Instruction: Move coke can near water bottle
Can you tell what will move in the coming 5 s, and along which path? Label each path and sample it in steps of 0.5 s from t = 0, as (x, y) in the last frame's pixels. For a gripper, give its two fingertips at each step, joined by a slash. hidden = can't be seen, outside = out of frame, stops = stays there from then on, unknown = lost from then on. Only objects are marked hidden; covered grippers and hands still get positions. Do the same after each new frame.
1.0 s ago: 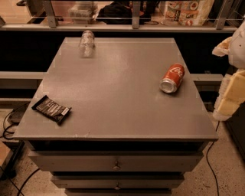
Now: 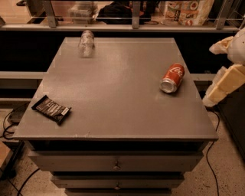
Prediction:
red coke can: (173, 78) (173, 78) (173, 78) (173, 78) (173, 78) (173, 78) (173, 76) (174, 68) (174, 51) (169, 54) (154, 52)
robot gripper with yellow fingers: (206, 103)/(211, 49) (199, 95)/(207, 46) (192, 88)/(204, 43) (180, 87)/(193, 47) (169, 87)/(185, 52) (164, 87)/(181, 57) (163, 85)/(176, 62) (164, 78)/(173, 59) (165, 62)/(175, 40) (160, 64)/(169, 42) (145, 61)/(155, 40)

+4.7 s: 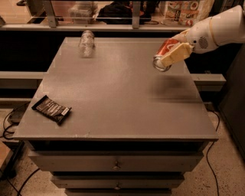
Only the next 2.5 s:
red coke can: (167, 55) (147, 51) (131, 50) (119, 51) (111, 51) (104, 51)
robot gripper with yellow fingers: (158, 65)/(168, 43) (139, 60)/(149, 39) (123, 57)/(134, 39) (110, 57)/(122, 41) (101, 56)/(114, 42) (95, 56)/(108, 43)

